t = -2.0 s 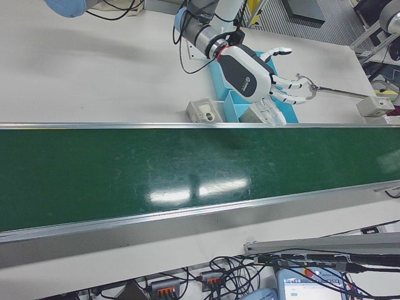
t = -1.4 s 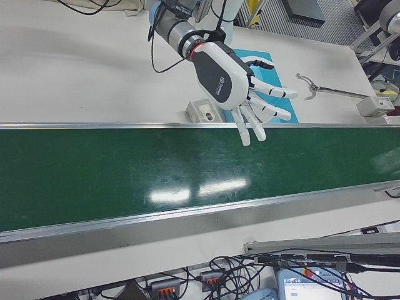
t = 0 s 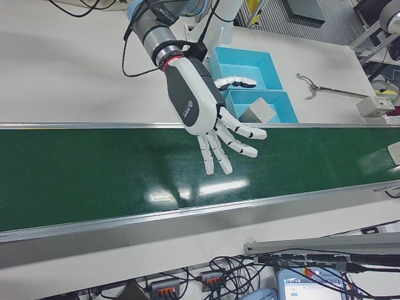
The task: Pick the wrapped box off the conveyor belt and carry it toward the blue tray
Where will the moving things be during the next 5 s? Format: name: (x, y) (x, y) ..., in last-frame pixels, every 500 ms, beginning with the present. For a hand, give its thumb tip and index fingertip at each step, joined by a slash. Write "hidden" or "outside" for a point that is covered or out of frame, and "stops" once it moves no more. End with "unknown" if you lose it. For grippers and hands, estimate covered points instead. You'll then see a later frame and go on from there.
white wrapped box: (396, 152) (394, 152) (391, 151) (388, 151) (385, 150) (382, 149) (378, 149) (374, 149) (369, 150) (362, 150) (355, 150)
five-fingered robot hand: (256, 84)/(266, 135) (261, 87)/(274, 136) (267, 91)/(282, 138) (267, 90)/(283, 138) (265, 85)/(280, 138) (263, 81)/(277, 137) (264, 83)/(278, 136) (266, 84)/(279, 135) (266, 84)/(280, 134) (265, 85)/(279, 135) (264, 87)/(278, 138)

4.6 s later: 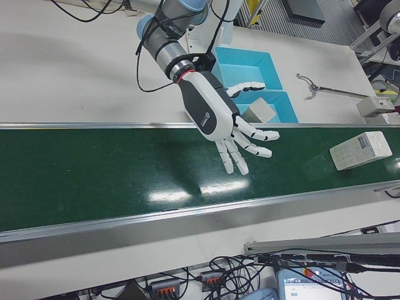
white wrapped box: (361, 150) (353, 150) (346, 151) (338, 151) (329, 152) (321, 152) (311, 153) (302, 153) (293, 154) (283, 154) (274, 153)
five-fingered robot hand: (265, 86)/(279, 136) (264, 87)/(278, 139) (264, 89)/(277, 142) (263, 92)/(276, 146) (262, 97)/(275, 153) (261, 103)/(274, 160) (260, 108)/(270, 163) (259, 112)/(267, 167) (258, 116)/(263, 170) (262, 121)/(269, 174) (263, 124)/(271, 172)

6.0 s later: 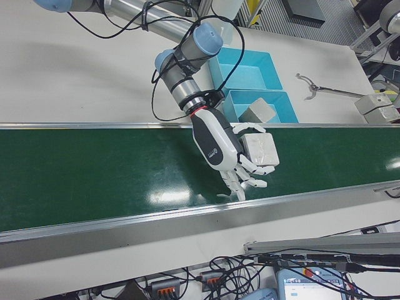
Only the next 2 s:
white wrapped box: (256, 152) (275, 124) (293, 94) (300, 51) (306, 17)
five-fingered robot hand: (265, 131)/(274, 168) (282, 103)/(291, 138) (297, 73)/(306, 105) (301, 32)/(315, 61) (304, 0)/(323, 26)

